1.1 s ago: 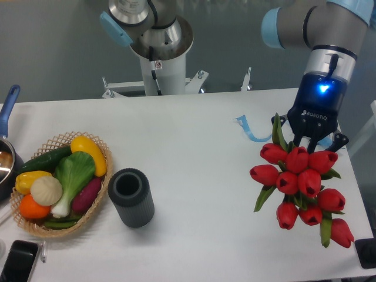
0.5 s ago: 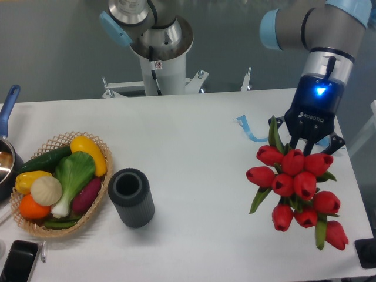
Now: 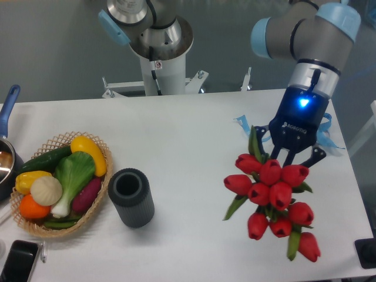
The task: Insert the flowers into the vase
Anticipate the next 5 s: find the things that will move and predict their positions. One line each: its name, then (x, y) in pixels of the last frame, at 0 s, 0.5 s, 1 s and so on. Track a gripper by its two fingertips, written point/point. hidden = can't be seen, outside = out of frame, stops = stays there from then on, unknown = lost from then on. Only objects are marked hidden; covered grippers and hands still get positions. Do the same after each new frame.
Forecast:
red tulip bouquet: (273, 193) (231, 168) (189, 142) (154, 114) (120, 115) (116, 127) (113, 143) (111, 160) (109, 168) (110, 170) (110, 171)
gripper: (274, 191)/(263, 186) (244, 187)/(234, 181) (192, 171)/(184, 164) (161, 144)/(154, 136) (127, 146)/(121, 137) (124, 155)/(119, 146) (120, 159)/(114, 150) (120, 182)/(116, 174) (121, 183)/(116, 175) (129, 192)/(119, 175) (148, 194)/(129, 166)

